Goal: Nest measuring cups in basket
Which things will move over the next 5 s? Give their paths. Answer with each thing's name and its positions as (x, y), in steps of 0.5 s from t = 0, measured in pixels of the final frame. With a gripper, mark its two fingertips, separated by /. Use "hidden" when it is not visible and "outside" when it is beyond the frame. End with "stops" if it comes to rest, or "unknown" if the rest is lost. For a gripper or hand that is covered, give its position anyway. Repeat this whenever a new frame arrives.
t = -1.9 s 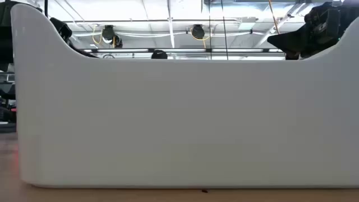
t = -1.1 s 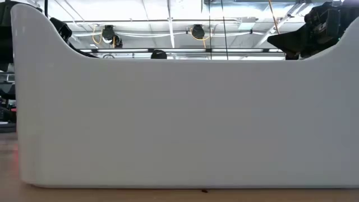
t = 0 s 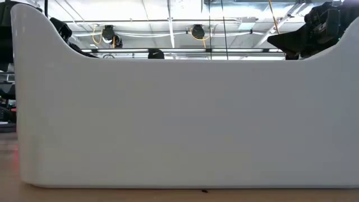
orange-red measuring cup: (35, 121) (35, 121) (35, 121) (35, 121) (35, 121) (35, 121) (35, 121) (35, 121) (35, 121) (44, 103) (85, 63)
robot's left gripper: (102, 63)/(101, 62) (102, 63)/(101, 62) (102, 63)/(101, 62) (102, 59)/(102, 58) (102, 42)/(101, 40) (89, 46)/(88, 44) (70, 96)/(65, 82) (54, 118)/(52, 113) (49, 126)/(48, 125) (54, 115)/(54, 114) (88, 78)/(88, 78)
robot's right gripper: (269, 44)/(269, 44) (269, 40)/(269, 40) (263, 29)/(263, 29) (243, 30)/(243, 30) (222, 19)/(221, 21) (219, 10)/(216, 19) (220, 13)/(217, 21) (220, 14)/(217, 23) (221, 17)/(218, 26) (220, 20)/(217, 28) (208, 22)/(205, 29)

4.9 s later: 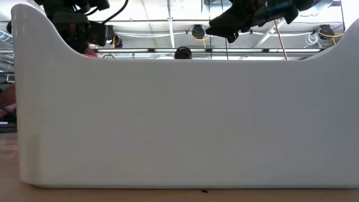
orange-red measuring cup: (79, 65) (111, 53) (124, 51) (136, 48) (140, 46) (142, 47) (143, 48) (148, 52) (164, 57) (179, 51) hidden
robot's left gripper: (82, 82)/(82, 82) (110, 66)/(110, 66) (127, 66)/(127, 66) (133, 63)/(133, 62) (137, 62)/(137, 62) (140, 61)/(141, 61) (140, 62)/(140, 61) (139, 63)/(140, 60) (134, 49)/(135, 46) (140, 19)/(141, 15) (143, 19)/(143, 15)
robot's right gripper: (209, 24)/(207, 31) (197, 21)/(193, 27) (184, 28)/(182, 34) (171, 33)/(171, 43) (167, 40)/(167, 50) (167, 43)/(167, 48) (168, 44)/(167, 48) (171, 49)/(171, 53) (183, 61)/(181, 65) (206, 52)/(203, 57) (209, 76)/(207, 79)

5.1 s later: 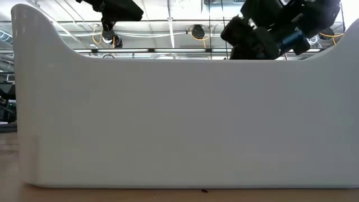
pink measuring cup: hidden hidden hidden hidden hidden hidden hidden (247, 67) (203, 54) hidden hidden
robot's left gripper: (143, 19)/(143, 14) (143, 20)/(143, 15) (142, 21)/(142, 16) (141, 23)/(142, 18) (141, 23)/(142, 18) (141, 24)/(141, 19) (141, 24)/(141, 20) (141, 24)/(141, 20) (138, 28)/(138, 24) stops
robot's right gripper: (208, 81)/(206, 84) (211, 82)/(206, 87) (227, 68)/(221, 76) (296, 89)/(292, 94) (296, 98)/(294, 104) (303, 116)/(301, 119) (296, 115)/(296, 115) (235, 69)/(235, 69) (193, 65)/(193, 65) (188, 85)/(188, 85) (188, 87)/(188, 87)

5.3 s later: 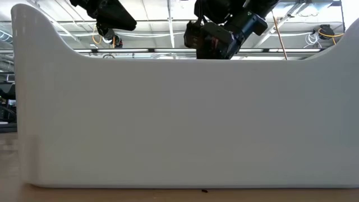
robot's left gripper: (137, 29)/(137, 25) (136, 28)/(136, 24) (107, 40)/(106, 35) (51, 38)/(49, 29) (52, 30)/(49, 20) (82, 25)/(80, 17) stops
robot's right gripper: (188, 87)/(188, 88) (188, 86)/(189, 90) (205, 42)/(205, 48) (239, 32)/(238, 39) (277, 59)/(273, 68) (343, 60)/(330, 72) outside outside outside (307, 82)/(307, 82) (220, 66)/(220, 66)

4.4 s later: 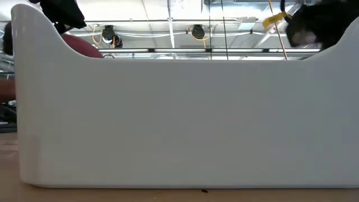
robot's left gripper: (84, 26)/(82, 19) (84, 26)/(82, 19) (84, 27)/(82, 19) (83, 27)/(81, 20) (83, 28)/(81, 20) (83, 28)/(80, 20) outside outside outside outside outside
robot's right gripper: (348, 94)/(348, 94) (230, 66)/(230, 66) (196, 73)/(196, 73) (192, 88)/(192, 88) (187, 87)/(186, 88) (187, 87)/(186, 89) (201, 51)/(200, 53) (216, 43)/(215, 47) (218, 47)/(217, 51) stops

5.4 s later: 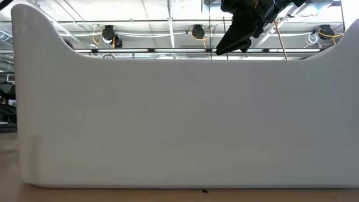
green measuring cup: hidden hidden (9, 72) (74, 61) (142, 54) (174, 65) (188, 68) hidden hidden hidden hidden
robot's left gripper: outside outside outside (53, 63)/(53, 63) (137, 70)/(137, 70) (162, 84)/(162, 84) (180, 91)/(180, 91) (176, 103)/(177, 101) (144, 85)/(142, 83) (100, 105)/(99, 104) (92, 122)/(91, 123)
robot's right gripper: (218, 47)/(217, 51) (218, 47)/(217, 51) (218, 47)/(217, 51) (219, 51)/(219, 53) (231, 48)/(231, 50) (235, 49)/(236, 51) (239, 60)/(240, 61) (238, 58)/(239, 60) (238, 58)/(238, 59) (235, 54)/(236, 57) (235, 54)/(236, 56)

